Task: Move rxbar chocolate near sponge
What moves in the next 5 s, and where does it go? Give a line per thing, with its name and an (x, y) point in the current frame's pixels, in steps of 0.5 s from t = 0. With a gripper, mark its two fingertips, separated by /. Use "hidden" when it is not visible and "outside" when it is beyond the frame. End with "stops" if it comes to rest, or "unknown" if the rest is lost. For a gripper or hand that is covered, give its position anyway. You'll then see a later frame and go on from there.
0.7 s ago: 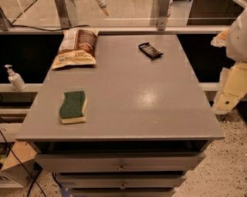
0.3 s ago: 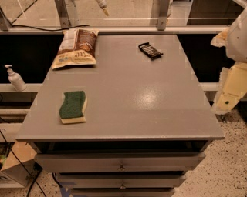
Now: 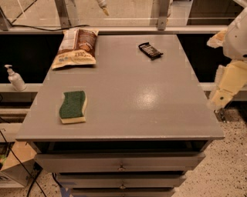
robot gripper with yellow fingers: (211, 107)/(208, 43) (201, 99)/(200, 43) (190, 92)/(194, 42) (179, 86)/(188, 39) (170, 80)/(181, 37) (160, 74)/(174, 34) (153, 68)/(169, 32) (147, 62)/(167, 31) (144, 61)/(165, 35) (140, 61)/(161, 40) (139, 60)/(157, 43)

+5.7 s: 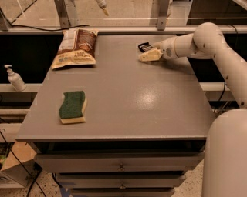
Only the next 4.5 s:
black rxbar chocolate bar: (151, 51) (147, 53) (144, 55) (135, 46) (130, 45) (124, 52) (112, 68) (104, 91) (101, 99) (103, 104)
robot gripper with yellow fingers: (140, 58)/(151, 46) (140, 57)/(147, 48) (139, 56)/(142, 50) (131, 49)/(135, 40) (126, 49)/(129, 38) (119, 56)/(122, 44) (107, 73)/(107, 60) (99, 95)/(98, 82) (96, 104)/(94, 90) (97, 108)/(93, 91)

